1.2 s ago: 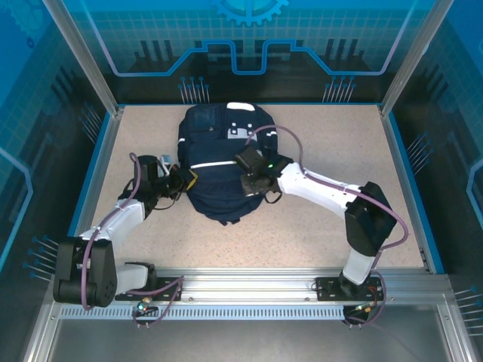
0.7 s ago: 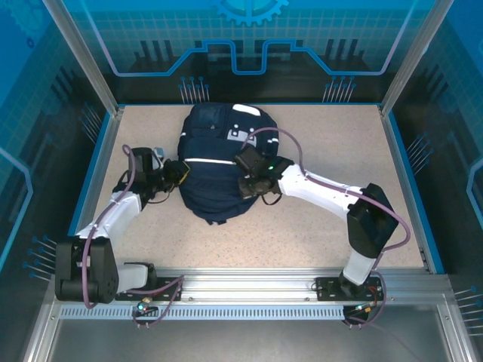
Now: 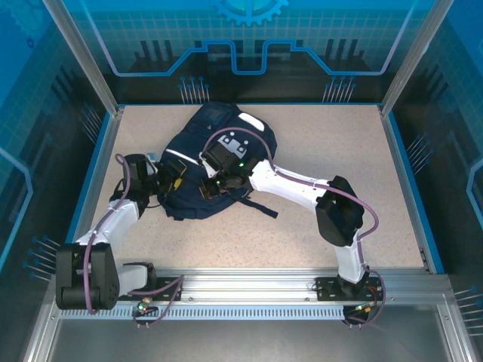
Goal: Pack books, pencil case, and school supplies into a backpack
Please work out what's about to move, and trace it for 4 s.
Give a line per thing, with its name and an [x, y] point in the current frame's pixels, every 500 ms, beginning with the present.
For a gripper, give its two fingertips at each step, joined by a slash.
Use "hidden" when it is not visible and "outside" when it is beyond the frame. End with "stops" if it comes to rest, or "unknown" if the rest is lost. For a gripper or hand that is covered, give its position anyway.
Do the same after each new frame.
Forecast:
navy blue backpack: [216, 162] [217, 161] [219, 161] [230, 162] [236, 164] stops
left gripper: [180, 179]/[177, 183] [182, 179]/[179, 183] [185, 179]/[182, 183] [182, 165]/[179, 171] [167, 160]/[168, 165] [166, 166]/[169, 171] [178, 171]/[180, 176] [184, 174]/[185, 179] [186, 171]/[188, 176]
right gripper: [202, 190]/[205, 195] [218, 189]/[220, 195] [232, 183]/[234, 188] [254, 171]/[255, 176] [298, 161]/[297, 166] [317, 165]/[316, 170] [314, 176]/[314, 182] [309, 175]/[309, 180] [309, 173]/[309, 179]

